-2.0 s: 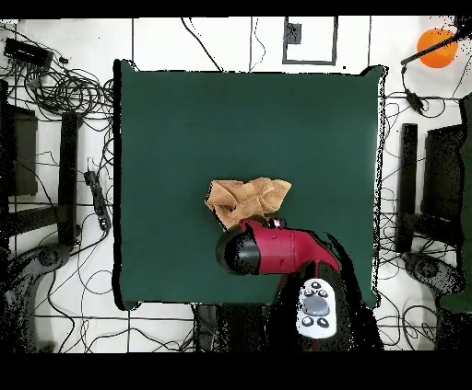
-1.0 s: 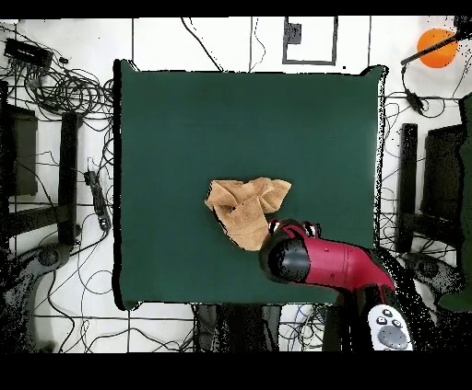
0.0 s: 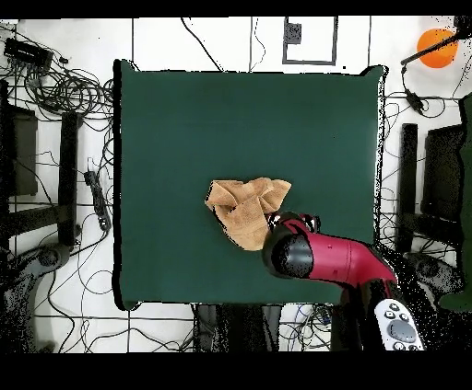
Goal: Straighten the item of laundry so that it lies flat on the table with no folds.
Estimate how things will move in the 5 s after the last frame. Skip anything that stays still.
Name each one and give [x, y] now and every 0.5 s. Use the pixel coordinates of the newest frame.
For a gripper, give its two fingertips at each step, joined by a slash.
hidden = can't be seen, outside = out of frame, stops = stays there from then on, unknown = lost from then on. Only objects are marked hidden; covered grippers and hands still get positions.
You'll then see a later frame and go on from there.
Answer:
gripper: [286, 214]/[302, 216] [279, 210]/[294, 212] [276, 210]/[291, 211] [272, 207]/[287, 208] [251, 204]/[266, 204] [242, 205]/[258, 205] [248, 206]/[263, 206] [247, 208]/[262, 207] [245, 212]/[260, 212] [247, 218]/[261, 218] [250, 225]/[264, 225]

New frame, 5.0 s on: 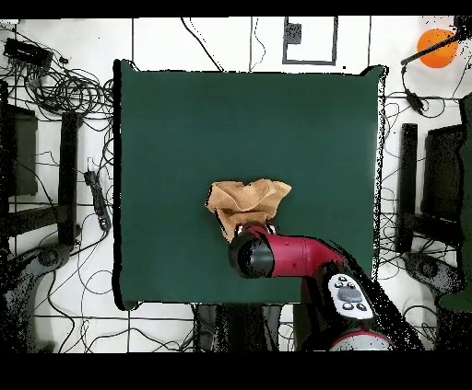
gripper: [250, 225]/[264, 225] [250, 226]/[264, 226] [254, 228]/[268, 228] [257, 230]/[271, 230] [255, 230]/[269, 230] [254, 230]/[268, 230] [254, 230]/[268, 230] [260, 222]/[275, 222] [266, 217]/[281, 218] [267, 216]/[282, 217] [262, 216]/[277, 217]

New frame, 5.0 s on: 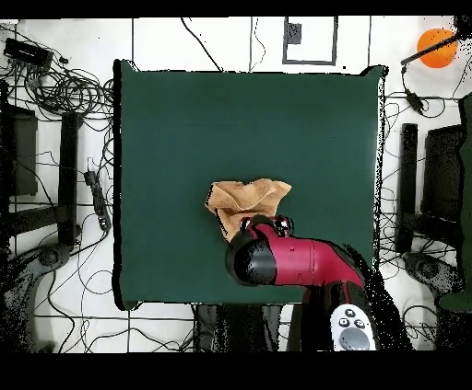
gripper: [262, 216]/[278, 217] [254, 215]/[269, 215] [241, 214]/[257, 213] [242, 217]/[257, 217] [241, 220]/[256, 219] [240, 220]/[255, 220] [241, 221]/[257, 221] [232, 220]/[247, 220] [227, 219]/[243, 220] [229, 221]/[244, 222] [229, 226]/[244, 227]

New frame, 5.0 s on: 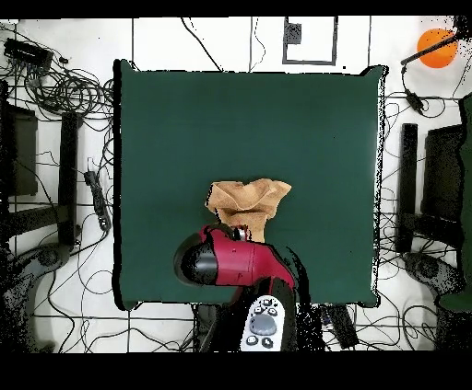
gripper: [229, 226]/[244, 227] [230, 233]/[244, 233] [230, 235]/[244, 235] [230, 235]/[244, 235] [231, 235]/[245, 235] [233, 235]/[247, 236] [234, 235]/[248, 236] [236, 235]/[250, 236] stops

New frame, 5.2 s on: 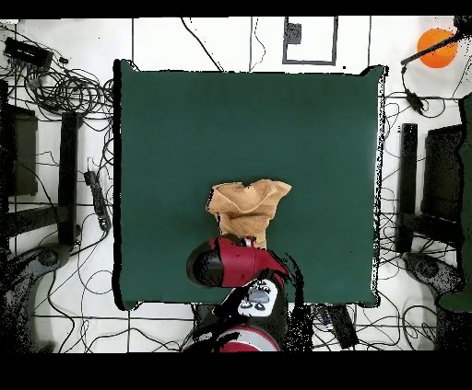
gripper: [238, 239]/[252, 239] [245, 239]/[245, 239] [245, 239]/[245, 239] [245, 239]/[245, 239] [246, 237]/[246, 237] [248, 233]/[248, 233] [251, 230]/[251, 230] [252, 229]/[252, 229] [252, 229]/[252, 229] [249, 229]/[254, 229] [244, 229]/[259, 230]

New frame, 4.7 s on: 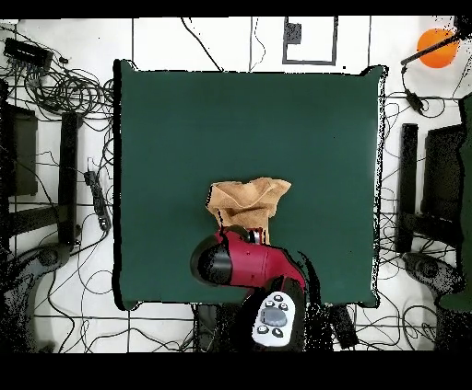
gripper: [246, 229]/[257, 230] [244, 228]/[259, 230] [246, 228]/[260, 229] [248, 224]/[262, 226] [244, 219]/[258, 221] [236, 216]/[251, 218] [234, 216]/[249, 217] [232, 216]/[247, 217] [232, 216]/[246, 217] [224, 216]/[239, 217] [217, 217]/[232, 217]

